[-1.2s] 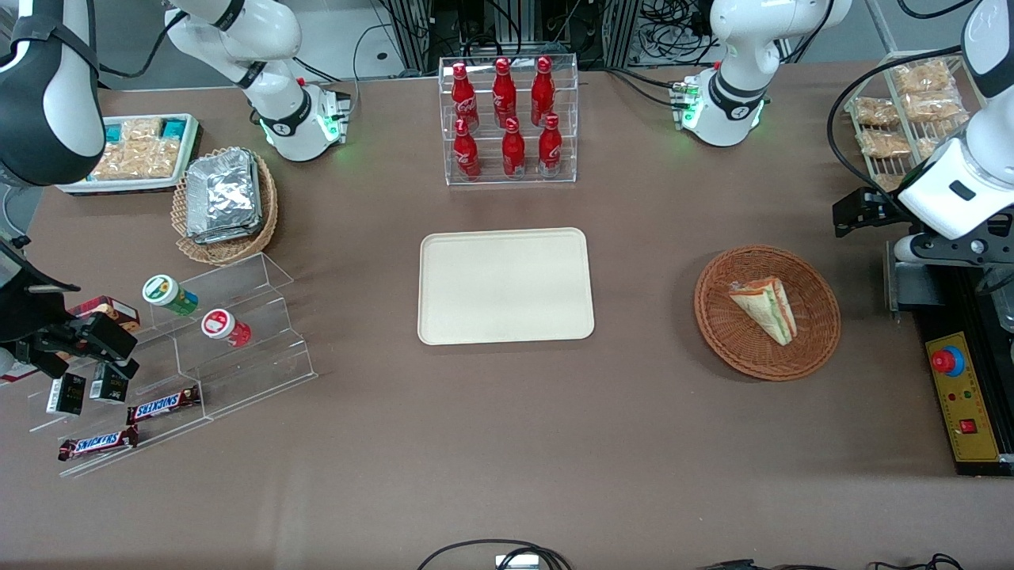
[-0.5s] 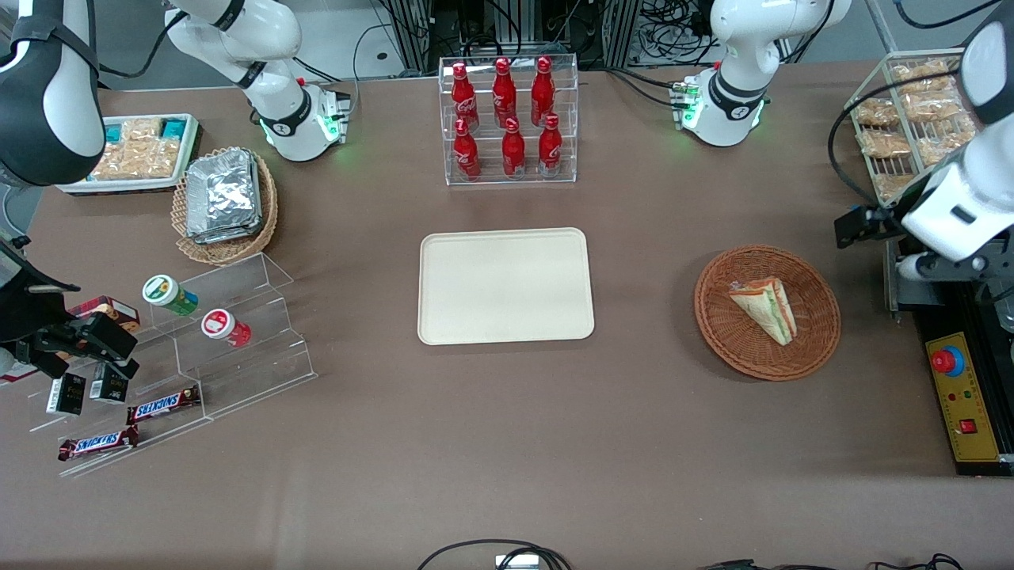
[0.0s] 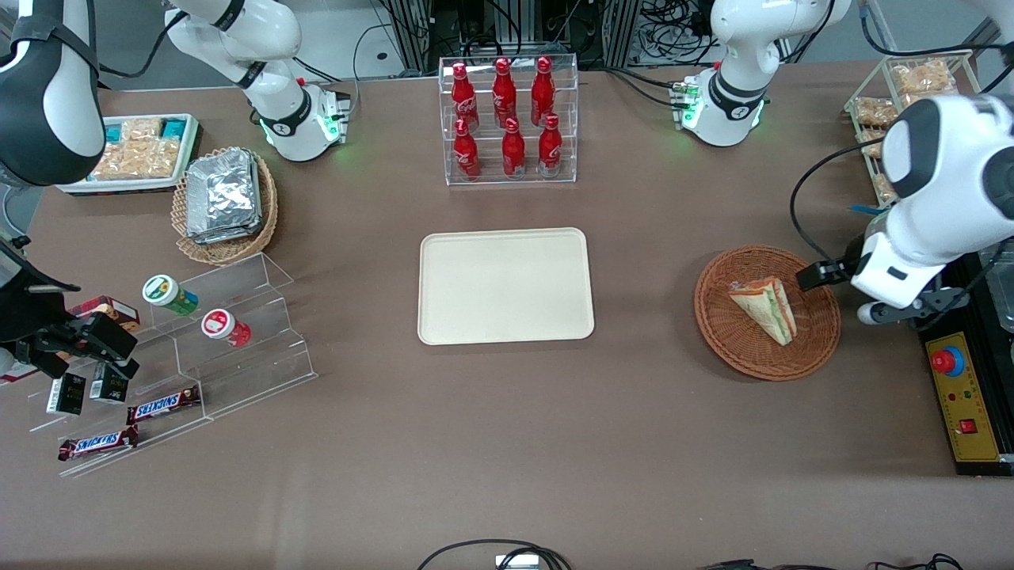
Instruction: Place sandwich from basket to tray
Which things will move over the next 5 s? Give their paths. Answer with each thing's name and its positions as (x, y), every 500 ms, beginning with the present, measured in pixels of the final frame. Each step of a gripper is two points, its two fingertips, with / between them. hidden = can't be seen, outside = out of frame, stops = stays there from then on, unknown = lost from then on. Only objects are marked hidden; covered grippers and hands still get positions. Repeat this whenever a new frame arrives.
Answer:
wrapped triangular sandwich: (767, 307) (767, 307) (767, 307) (767, 307) (767, 307) (772, 309) (751, 307) (710, 301) (636, 287) (584, 284) (548, 283)
gripper: (804, 287)/(856, 275) (778, 303)/(820, 285) (763, 307)/(801, 289) (756, 308)/(792, 289) (756, 308)/(784, 291) (764, 306)/(775, 299) (780, 294)/(788, 291) (705, 285)/(714, 283) (633, 265)/(642, 266) (577, 264)/(585, 265) (542, 271)/(549, 271)

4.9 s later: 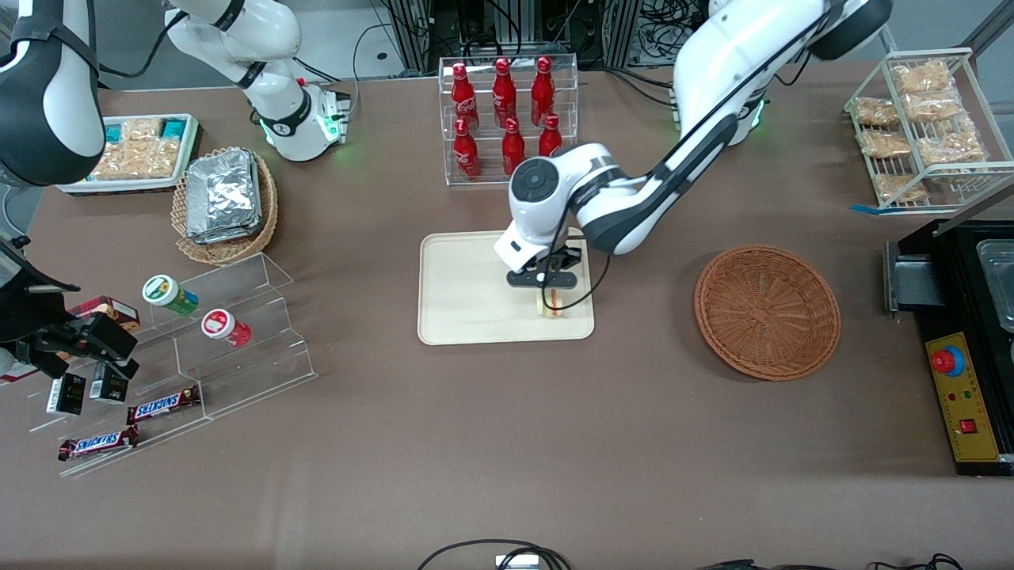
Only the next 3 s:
gripper: (546, 271)/(554, 271) (542, 271)/(549, 271) (529, 273)/(561, 274) (546, 306)/(590, 293) (632, 338)/(678, 313) (672, 338)/(719, 312) (761, 311)/(817, 290)

